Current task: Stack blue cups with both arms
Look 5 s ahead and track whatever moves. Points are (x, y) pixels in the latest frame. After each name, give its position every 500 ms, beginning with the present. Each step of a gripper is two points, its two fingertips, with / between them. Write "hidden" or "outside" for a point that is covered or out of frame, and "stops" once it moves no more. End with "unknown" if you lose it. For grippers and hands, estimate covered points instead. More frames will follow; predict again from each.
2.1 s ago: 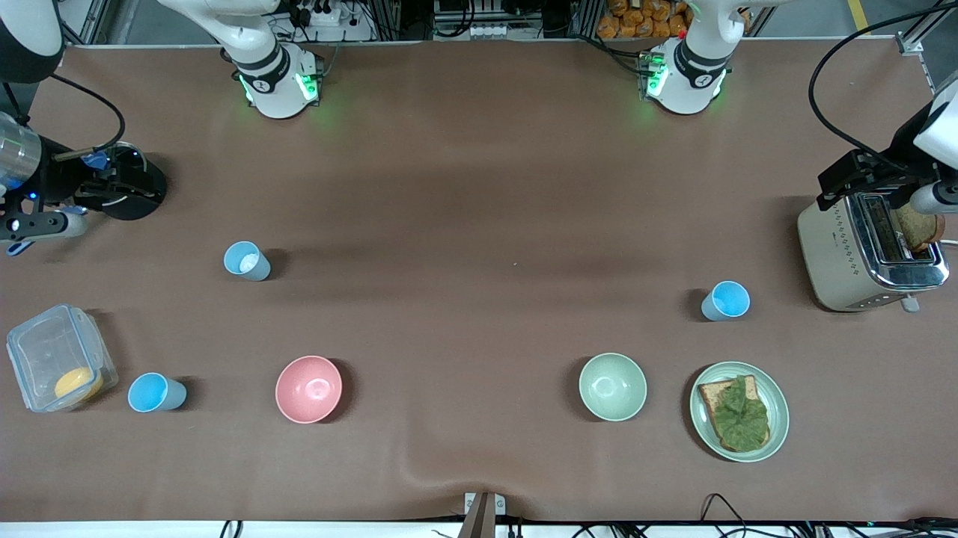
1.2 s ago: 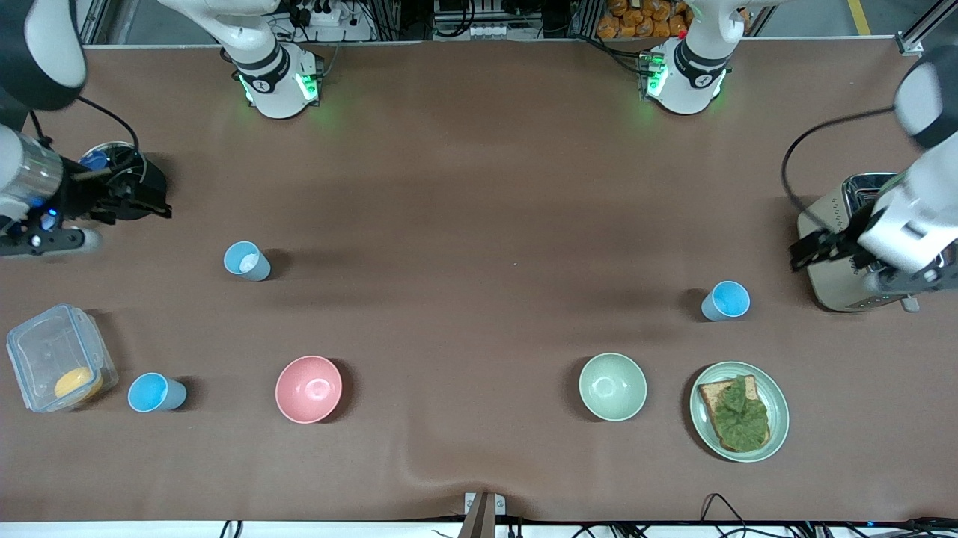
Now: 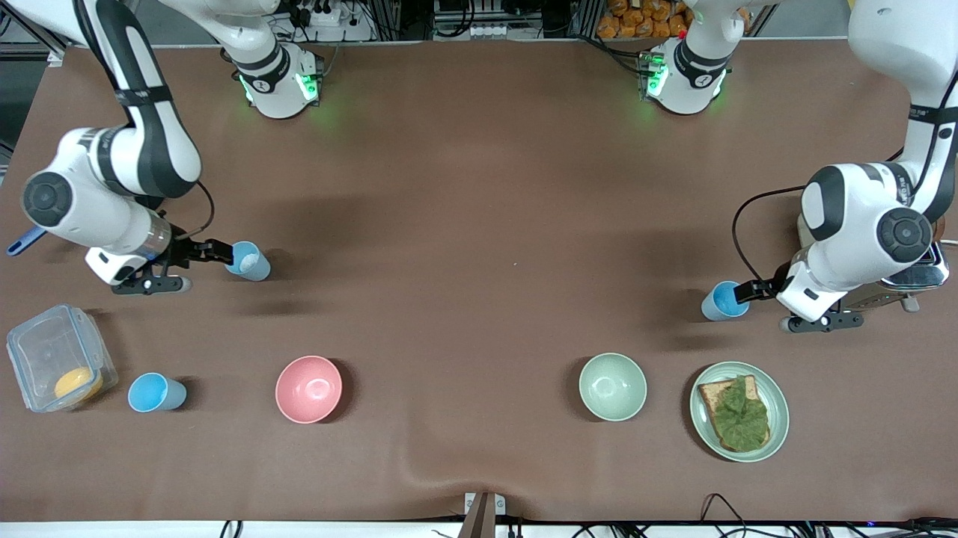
pale blue cup: (247, 262) (247, 262) (247, 262) (247, 262) (247, 262) (247, 264) (257, 270) (311, 270) (370, 261) (427, 250) (456, 252)
bright blue cup: (726, 302) (726, 302) (727, 304) (735, 308) (752, 308) (763, 310) (757, 312) (743, 314) (725, 316) (706, 318) (684, 317)
robot's left gripper: (740, 301)/(782, 297) (729, 301)/(767, 298) (732, 305)/(746, 303) (751, 309)/(752, 309) (771, 308)/(772, 308) (781, 311)/(783, 311) (776, 314)/(778, 314) (763, 317)/(765, 317) (730, 316)/(732, 316) (725, 322)/(726, 322) (702, 318)/(703, 318)
robot's right gripper: (188, 263)/(229, 260) (192, 269)/(231, 265) (192, 268)/(231, 264) (199, 264)/(236, 260) (212, 265)/(236, 262) (230, 265)/(231, 265) (237, 272)/(238, 272) (289, 274)/(290, 274) (366, 251)/(367, 251) (415, 242)/(416, 242) (443, 246)/(444, 246)

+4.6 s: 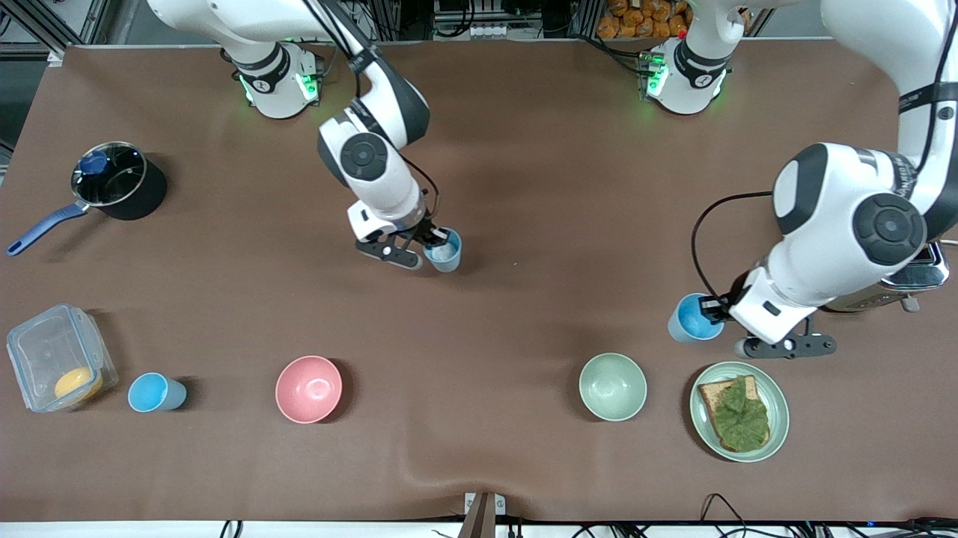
pale blue cup: (443, 250) (461, 252) stops
bright blue cup: (696, 318) (679, 317) (653, 313) (618, 307) (560, 289) (508, 269) (474, 254) (461, 250) stops
robot's left gripper: (714, 320)/(715, 320) (697, 318)/(698, 318) (664, 314)/(666, 314) (631, 305)/(633, 305) (567, 281)/(569, 281) (523, 264)/(524, 264) (488, 242)/(489, 241) (476, 243)/(477, 242) (476, 240)/(477, 240) (469, 257)/(494, 244) (557, 291)/(600, 269)
robot's right gripper: (427, 244)/(428, 244) (447, 246)/(449, 246) (448, 247)/(458, 251) (430, 244)/(460, 256) (345, 260)/(385, 271) (223, 245)/(272, 251) (122, 203)/(174, 204) (89, 206)/(144, 206) (74, 202)/(134, 202) (58, 201)/(121, 198) (50, 203)/(113, 197)

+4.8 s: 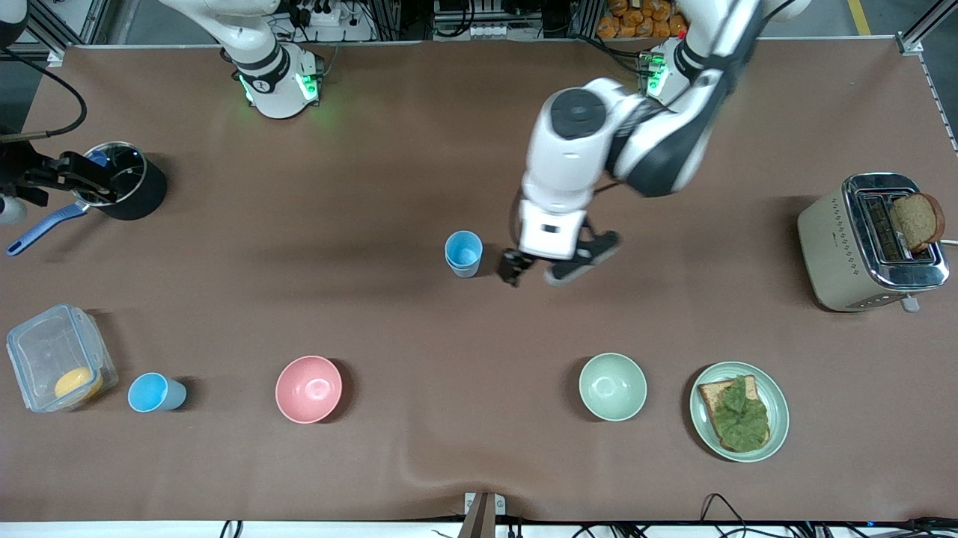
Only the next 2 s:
robot's left gripper: (512, 283)/(550, 260) (626, 291)/(674, 271) (733, 278)/(783, 255) (798, 242)/(856, 231) (806, 234)/(866, 226)

